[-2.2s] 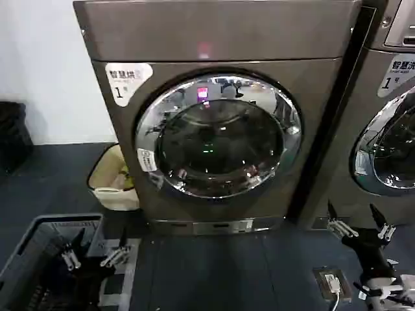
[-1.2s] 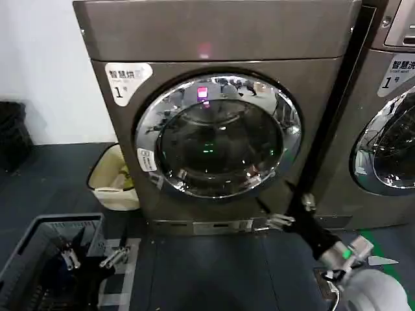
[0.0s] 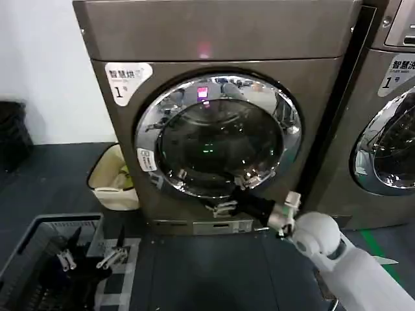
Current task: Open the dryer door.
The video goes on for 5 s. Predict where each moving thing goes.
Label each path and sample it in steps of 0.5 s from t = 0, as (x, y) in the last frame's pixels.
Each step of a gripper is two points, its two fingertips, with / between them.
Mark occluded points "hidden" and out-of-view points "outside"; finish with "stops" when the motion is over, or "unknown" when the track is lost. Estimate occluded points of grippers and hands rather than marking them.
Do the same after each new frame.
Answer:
round chrome-rimmed glass dryer door: (219, 138) (219, 138) (219, 138) (219, 138) (219, 138) (219, 138) (218, 139) (218, 143) (217, 151) (222, 163) (230, 178)
robot's left gripper: (87, 211)/(121, 210) (88, 212)/(122, 211) (89, 211)/(123, 210) (89, 211)/(123, 210) (87, 209)/(122, 208) (87, 209)/(122, 208) (87, 207)/(122, 206) (86, 204)/(121, 204) (78, 198)/(111, 198) (81, 182)/(110, 188) (106, 169)/(132, 183)
robot's right gripper: (185, 181)/(201, 161) (169, 178)/(183, 158) (154, 176)/(168, 156) (142, 171)/(157, 151) (133, 167)/(148, 148) (126, 163)/(141, 145) (120, 167)/(135, 148) (120, 181)/(131, 160) (128, 213)/(132, 185) (143, 243)/(141, 209) (179, 280)/(167, 239)

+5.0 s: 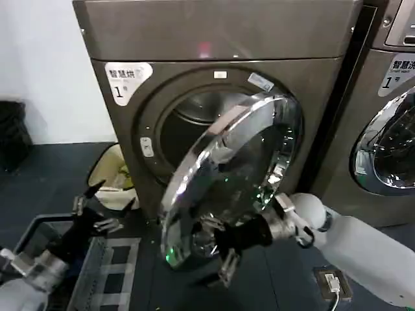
round chrome-rimmed glass dryer door: (230, 178) (243, 190) (259, 200) (269, 206) (281, 209) (301, 212) (322, 211) (343, 210) (359, 209) (367, 207) (369, 196)
robot's left gripper: (106, 169)/(132, 183) (141, 180)/(158, 203) (169, 186)/(181, 211) (199, 189)/(209, 217) (231, 192)/(239, 223) (255, 195)/(262, 229) (278, 195)/(285, 231) (308, 195)/(315, 232) (326, 194)/(334, 231) (340, 193)/(349, 229) (356, 188)/(367, 224)
robot's right gripper: (179, 280)/(167, 239) outside/(191, 270) outside/(229, 276) (300, 298)/(281, 256) (349, 256)/(340, 226) (408, 240)/(408, 215) outside outside outside outside outside

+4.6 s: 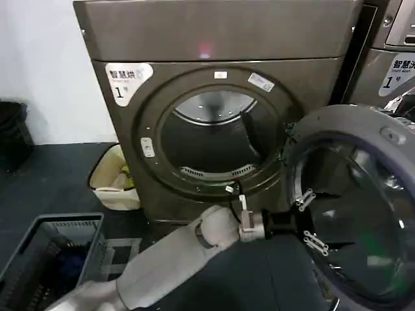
round chrome-rimmed glass dryer door: (368, 207) (369, 193) (371, 180) (371, 167) stops
robot's left gripper: (344, 192)/(354, 229) (358, 186)/(369, 222) (364, 174)/(378, 206) (352, 157)/(371, 183) (348, 155)/(367, 180) (374, 167)/(396, 198) (304, 192)/(318, 224) (222, 204)/(233, 231) (137, 201)/(151, 217) (72, 203)/(93, 207) (45, 212)/(69, 209)

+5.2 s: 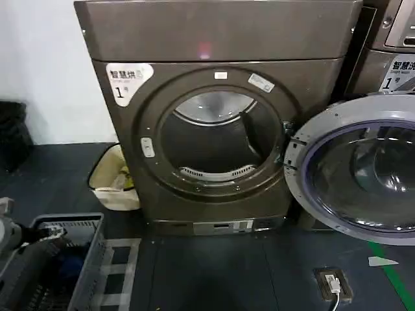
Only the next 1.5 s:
robot's left gripper: (39, 221)/(65, 216) (37, 241)/(63, 232) (38, 244)/(64, 234) (38, 245)/(64, 234)

